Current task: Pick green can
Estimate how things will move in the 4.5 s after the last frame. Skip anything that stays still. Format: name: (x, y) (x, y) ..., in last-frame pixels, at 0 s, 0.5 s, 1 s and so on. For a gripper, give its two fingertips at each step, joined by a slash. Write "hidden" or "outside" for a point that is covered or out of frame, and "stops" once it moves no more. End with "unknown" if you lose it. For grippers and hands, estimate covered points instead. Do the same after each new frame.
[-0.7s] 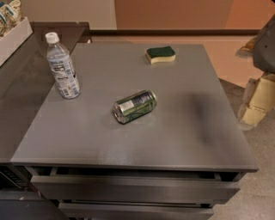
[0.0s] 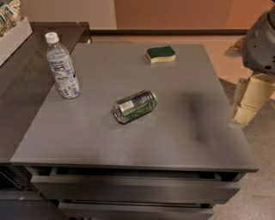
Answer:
green can: (135, 107) (135, 107) (135, 107) (135, 107) (135, 107) (135, 107) (135, 107) (135, 107) (137, 108) (138, 100)
robot gripper: (235, 125)/(227, 53) (211, 127)/(198, 55) (192, 128)/(174, 59) (174, 127)/(152, 64) (156, 127)/(129, 69) (149, 132)/(121, 78) (144, 134)/(116, 85) (143, 131)/(121, 94) (138, 120)/(128, 101) (139, 111)/(128, 93)

